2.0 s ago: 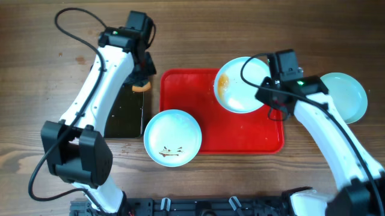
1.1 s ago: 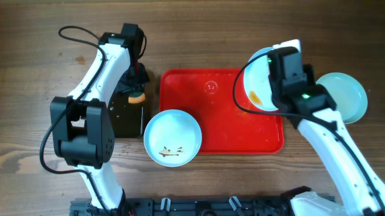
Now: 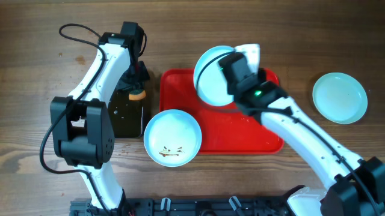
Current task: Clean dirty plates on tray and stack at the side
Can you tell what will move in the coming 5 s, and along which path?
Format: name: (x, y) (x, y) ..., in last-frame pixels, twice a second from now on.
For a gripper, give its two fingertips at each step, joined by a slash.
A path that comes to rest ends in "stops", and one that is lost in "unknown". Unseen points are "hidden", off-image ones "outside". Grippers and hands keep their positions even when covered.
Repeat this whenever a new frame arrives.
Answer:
light blue plate with orange smear: (219, 76) (258, 80) (298, 85) (330, 88) stops
light blue plate with brown streaks: (173, 138) (173, 138) (173, 138) (173, 138) (173, 138) (173, 138) (172, 138) (169, 142) (166, 144) (187, 123) (218, 94)
green and orange sponge: (137, 92) (138, 92) (138, 92) (137, 92) (133, 95) stops
robot's left gripper: (135, 89)/(135, 89) (136, 89)/(136, 89) (136, 89)/(136, 89) (137, 89)/(137, 89) (134, 92)/(134, 92) (128, 95)/(128, 95) (128, 95)/(128, 95) (128, 95)/(128, 95) (128, 95)/(128, 95) (128, 95)/(128, 95) (130, 93)/(130, 93)
robot's right gripper: (248, 73)/(248, 73) (372, 120)/(372, 120) (342, 111)/(345, 117) (344, 77)/(352, 89) (229, 86)/(246, 93) (207, 126)/(224, 132) (188, 135)/(201, 137) (193, 135)/(199, 137) (190, 137)/(196, 138) (192, 139)/(192, 139) (241, 111)/(241, 111)

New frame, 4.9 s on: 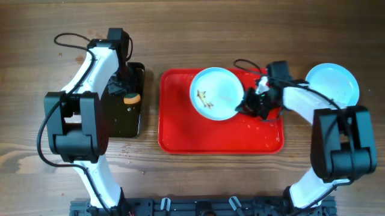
light blue plate with brown streaks: (217, 94) (222, 96) (227, 93) (226, 96) (228, 97) (223, 98) (224, 99) (216, 96) (212, 100) (222, 102) (219, 102)
green and orange sponge: (131, 95) (133, 95) (156, 77) (206, 93) (230, 107) (207, 104) (236, 111) (201, 95) (197, 102) (206, 102) (205, 104)
robot's left gripper: (131, 93)/(131, 93) (128, 99)/(128, 99) (156, 78)/(156, 78) (207, 94)/(207, 94) (239, 106)/(239, 106) (199, 102)/(199, 102) (239, 115)/(239, 115) (185, 90)/(185, 90) (201, 97)/(201, 97) (205, 98)/(205, 98) (206, 98)/(206, 98)
robot's right gripper: (236, 110)/(236, 110) (241, 112)/(241, 112) (251, 103)/(252, 103) (253, 99)/(253, 99) (254, 100)/(254, 100) (248, 101)/(249, 101) (250, 102)/(250, 102) (249, 102)/(249, 102) (231, 97)/(244, 99) (236, 104)/(251, 108) (245, 106)/(246, 106)

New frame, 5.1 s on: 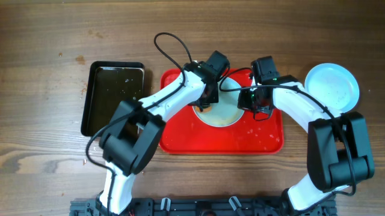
light blue plate with brown streaks: (219, 101) (231, 89) (243, 77) (256, 65) (299, 76) (332, 87) stops
green and orange sponge: (205, 104) (188, 103) (172, 101) (156, 100) (157, 100) (158, 100) (155, 99) (118, 91) (114, 94) (121, 99) (127, 103)
robot's left gripper: (203, 100)/(203, 100) (146, 87)/(146, 87) (152, 95)/(152, 95) (155, 97)/(156, 97) (156, 98)/(156, 98) (157, 97)/(157, 97) (157, 97)/(157, 97) (131, 77)/(131, 77) (127, 103)/(130, 102) (125, 80)/(154, 79) (117, 79)/(154, 88)
robot's right gripper: (243, 106)/(243, 106) (258, 105)/(259, 105) (284, 78)/(284, 78) (264, 52)/(265, 52) (263, 70)/(263, 71) (346, 111)/(346, 111) (339, 96)/(353, 121) (307, 62)/(326, 84) (275, 65)/(298, 81) (289, 57)/(320, 63) (286, 83)/(318, 85)

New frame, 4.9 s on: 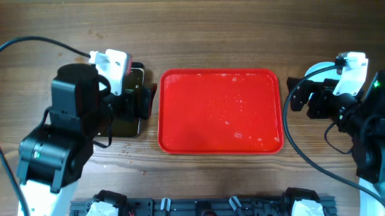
robot's right gripper: (288, 81)/(323, 81) (284, 84)/(316, 87) (284, 84)/(316, 87) (278, 87)/(307, 89) (284, 70)/(317, 66) (344, 124)/outside (270, 112)/(300, 105) (274, 110)/(302, 110) (274, 110)/(305, 109) stops

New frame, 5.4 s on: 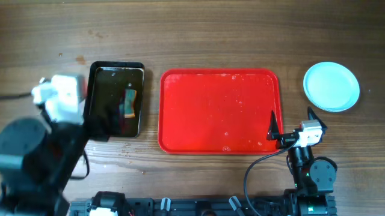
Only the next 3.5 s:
robot's left gripper: (81, 83)/(124, 89) (90, 123)/(126, 125) (101, 113)/(134, 115) stops

